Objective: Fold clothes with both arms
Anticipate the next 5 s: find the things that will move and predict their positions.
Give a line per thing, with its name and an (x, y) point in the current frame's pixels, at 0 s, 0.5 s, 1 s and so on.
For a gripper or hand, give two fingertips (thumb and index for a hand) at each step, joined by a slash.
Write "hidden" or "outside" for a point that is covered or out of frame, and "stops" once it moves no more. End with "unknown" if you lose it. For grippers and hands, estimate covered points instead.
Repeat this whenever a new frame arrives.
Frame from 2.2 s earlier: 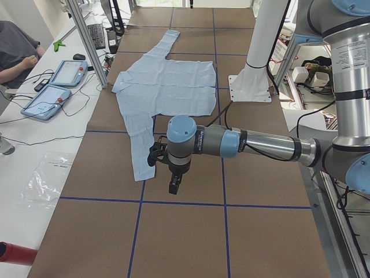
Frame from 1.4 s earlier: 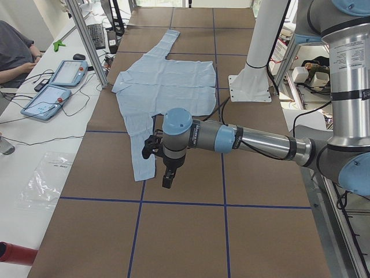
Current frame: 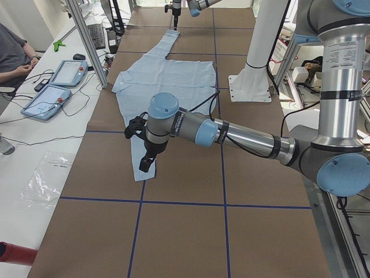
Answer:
hand on the left: (28, 66)/(32, 68) (28, 67)/(32, 69) (28, 68)/(32, 69) (28, 68)/(32, 70) (28, 68)/(32, 70) (28, 69)/(32, 70) (28, 69)/(32, 71) (28, 71)/(31, 73) (25, 75)/(29, 77) (23, 79)/(27, 81) (23, 79)/(27, 80)
hand on the right: (32, 61)/(32, 65) (33, 61)/(33, 66) (33, 62)/(33, 66) (33, 63)/(33, 67) (34, 63)/(33, 67) (34, 63)/(33, 67) (34, 63)/(33, 67) (33, 63)/(33, 67) (33, 60)/(32, 65) (32, 58)/(32, 62) (21, 42)/(19, 41)
robot's left gripper: (146, 170)/(157, 153) (146, 170)/(157, 154) (146, 170)/(157, 153) (146, 170)/(157, 153) (146, 170)/(157, 153) (145, 170)/(157, 153) (146, 171)/(157, 154) (146, 171)/(157, 154) (146, 171)/(157, 155) (146, 171)/(157, 154) (147, 161)/(159, 145)
robot's right gripper: (175, 31)/(176, 26) (175, 33)/(176, 29) (175, 33)/(175, 32) (173, 32)/(173, 32) (164, 30)/(164, 30) (156, 42)/(156, 42) (153, 59)/(153, 59) (152, 76)/(152, 76) (157, 86)/(157, 86) (158, 89)/(158, 84) (155, 76)/(156, 69)

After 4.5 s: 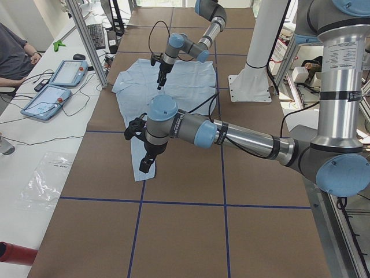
hand on the right: (32, 58)/(32, 63) (21, 42)/(19, 41) (10, 26)/(8, 21) (11, 29)/(9, 25) (13, 32)/(11, 28) (13, 33)/(11, 29) (12, 32)/(10, 28) (10, 32)/(8, 28) (9, 32)/(5, 27) (8, 34)/(5, 29) (10, 41)/(7, 37)
robot's left gripper: (146, 171)/(157, 154) (147, 161)/(159, 145) (150, 158)/(162, 142) (150, 166)/(160, 150) (146, 178)/(154, 161) (143, 183)/(149, 166) (142, 181)/(148, 165) (146, 178)/(150, 162) (148, 180)/(153, 165) (150, 174)/(152, 169) (151, 170)/(152, 169)
robot's right gripper: (158, 89)/(158, 84) (155, 76)/(156, 69) (157, 51)/(157, 45) (168, 30)/(166, 23) (179, 14)/(176, 9) (186, 11)/(185, 6) (189, 10)/(189, 4) stops

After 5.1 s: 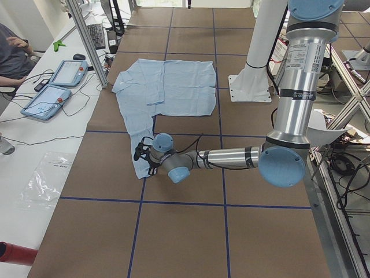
light blue shirt: (160, 96) (160, 95) (161, 93) (163, 90) (164, 89) stops
hand on the right: (10, 42)/(7, 38) (7, 37)/(3, 33) (5, 34)/(0, 30) (4, 36)/(0, 34) (5, 36)/(1, 34) (6, 33)/(3, 31) (3, 27)/(1, 23) (1, 21)/(0, 17) (1, 19)/(0, 14) (2, 16)/(0, 11) (17, 38)/(17, 38)
robot's left gripper: (151, 169)/(152, 169) (149, 150)/(149, 149) (146, 109)/(146, 109) (154, 80)/(154, 80) (155, 67)/(155, 67) (164, 67)/(164, 67) (171, 69)/(170, 64) (177, 77)/(178, 66) (185, 86)/(188, 75) (192, 101)/(195, 89) (198, 108)/(199, 96)
robot's right gripper: (189, 9)/(189, 4) (189, 9)/(189, 4) (190, 9)/(189, 4) (190, 10)/(189, 5) (190, 10)/(190, 5) (190, 10)/(190, 5) (190, 10)/(190, 5) (189, 10)/(189, 5) (188, 18)/(189, 14) (196, 36)/(198, 31) (204, 47)/(206, 41)

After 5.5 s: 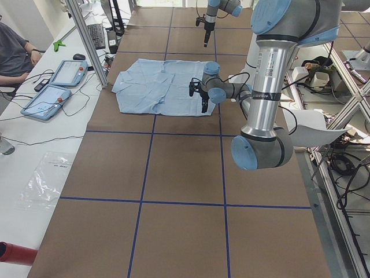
green plastic tool: (58, 45) (58, 45) (58, 45) (58, 45) (59, 45) (61, 45) (61, 45) (61, 45) (61, 45) (66, 44) (71, 44)
hand on the left: (25, 74)/(29, 75) (32, 70)/(36, 72) (39, 66)/(42, 69) (46, 62)/(50, 66) (54, 57)/(58, 60) stops
hand on the right: (32, 58)/(34, 64) (34, 55)/(37, 61) (36, 51)/(40, 57) (36, 47)/(41, 53) (30, 41)/(33, 48) (26, 27)/(28, 33) (35, 33)/(37, 38) (44, 40)/(47, 44) (53, 46)/(57, 51) (55, 49)/(58, 53) (55, 51)/(58, 55)
robot's left gripper: (204, 114)/(204, 103) (204, 116)/(204, 106) (204, 116)/(204, 108) (206, 116)/(206, 109) (206, 111)/(206, 110) (206, 108)/(206, 108) (206, 105)/(206, 105) stops
robot's right gripper: (205, 48)/(207, 42) (205, 48)/(207, 42) (205, 48)/(207, 42) (206, 48)/(207, 42) (206, 48)/(207, 43) (206, 50)/(207, 45) (208, 56)/(209, 51) (208, 62)/(209, 58) (209, 64)/(210, 60) (210, 64)/(210, 62) (211, 61)/(211, 61)

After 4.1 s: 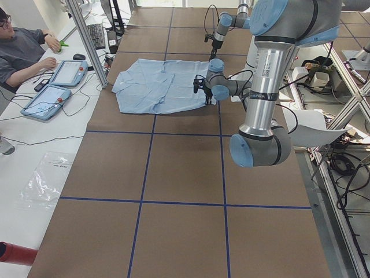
light blue shirt: (163, 86) (166, 85) (169, 85) (171, 85) (176, 86) (181, 87) (178, 88) (175, 89) stops
green plastic tool: (61, 45) (67, 44) (72, 44) (78, 44) stops
robot's left gripper: (206, 104)/(206, 104) (206, 105)/(206, 104) (207, 103)/(207, 103) (220, 90)/(220, 90) (234, 79)/(234, 79) (213, 79)/(213, 79) (182, 79)/(182, 79) (169, 87)/(169, 87) (162, 99)/(162, 99) (159, 105)/(159, 104) (159, 103)/(160, 100)
robot's right gripper: (210, 64)/(210, 61) (210, 64)/(210, 62) (212, 60)/(212, 60) (221, 51)/(221, 51) (232, 38)/(232, 38) (214, 36)/(214, 36) (188, 35)/(188, 35) (174, 43)/(174, 43) (168, 49)/(168, 49) (166, 53)/(166, 53) (165, 53)/(166, 52)

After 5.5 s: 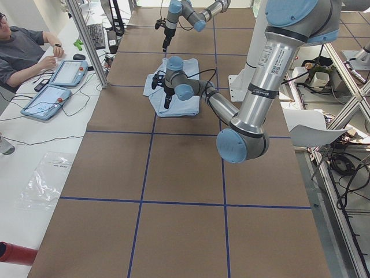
light blue shirt: (175, 89) (175, 89) (175, 89) (174, 89) (173, 94) (167, 97) (161, 101) (155, 104) stops
robot's left gripper: (166, 108)/(169, 96) (187, 114)/(189, 102) (194, 114)/(195, 104) (195, 110)/(196, 109) (191, 116)/(191, 116) (161, 128)/(161, 128) (131, 123)/(131, 123) (117, 119)/(119, 115) (121, 123)/(127, 112) (123, 122)/(129, 110) (124, 121)/(130, 110)
robot's right gripper: (164, 52)/(168, 46) (164, 52)/(168, 46) (164, 52)/(168, 46) (164, 52)/(168, 46) (165, 53)/(168, 46) (165, 53)/(168, 47) (165, 54)/(168, 48) (164, 56)/(167, 50) (160, 72)/(166, 65) (161, 83)/(166, 77) (163, 85)/(168, 79)

